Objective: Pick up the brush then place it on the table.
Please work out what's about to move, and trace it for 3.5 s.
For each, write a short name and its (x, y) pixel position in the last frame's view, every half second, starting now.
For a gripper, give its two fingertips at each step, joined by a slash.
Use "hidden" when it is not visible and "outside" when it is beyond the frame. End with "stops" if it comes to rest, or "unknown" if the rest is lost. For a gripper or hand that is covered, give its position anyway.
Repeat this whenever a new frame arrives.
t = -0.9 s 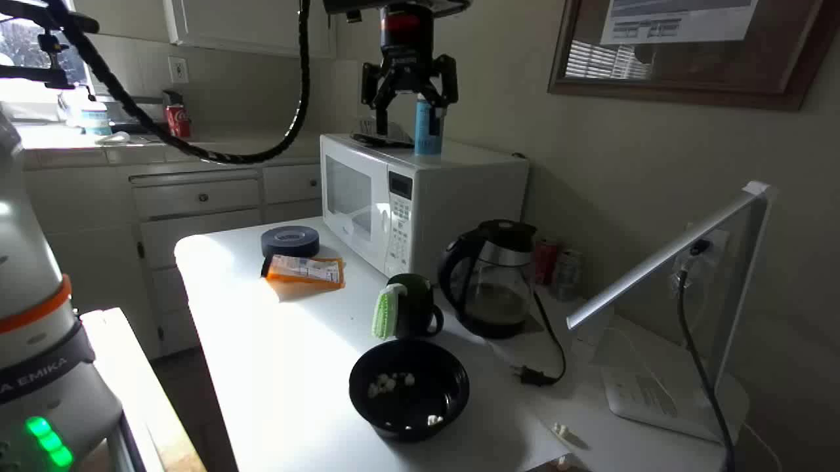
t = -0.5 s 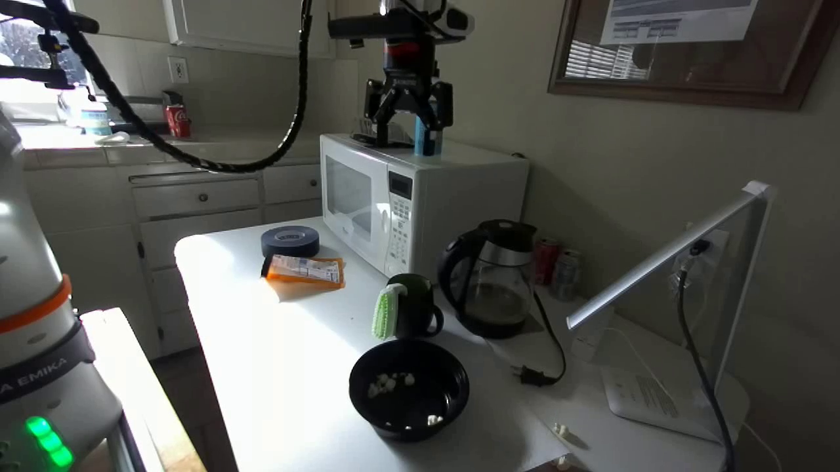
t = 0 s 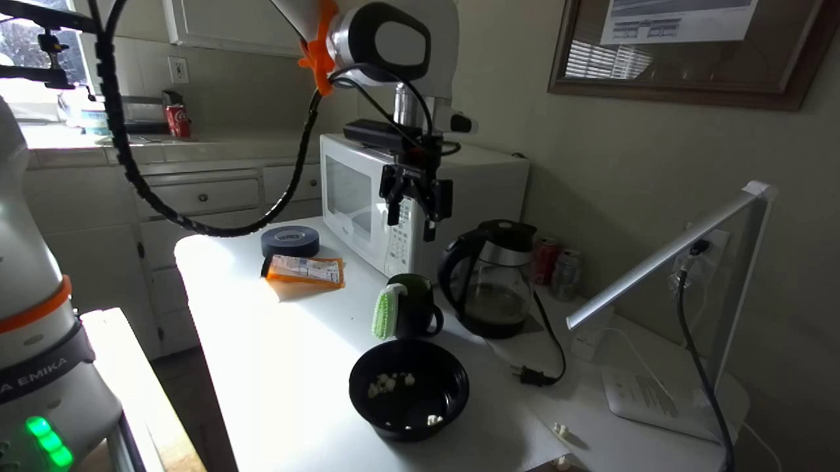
green and white brush: (387, 312) (387, 312) (387, 312) (387, 312) (388, 312) (389, 298) (368, 292) (328, 325)
gripper: (428, 244)/(395, 229) (412, 301)/(381, 280) (410, 297)/(382, 281) (409, 296)/(385, 283) (403, 296)/(390, 289) (402, 284)/(392, 279) (399, 223)/(390, 220) (358, 188)/(358, 188)

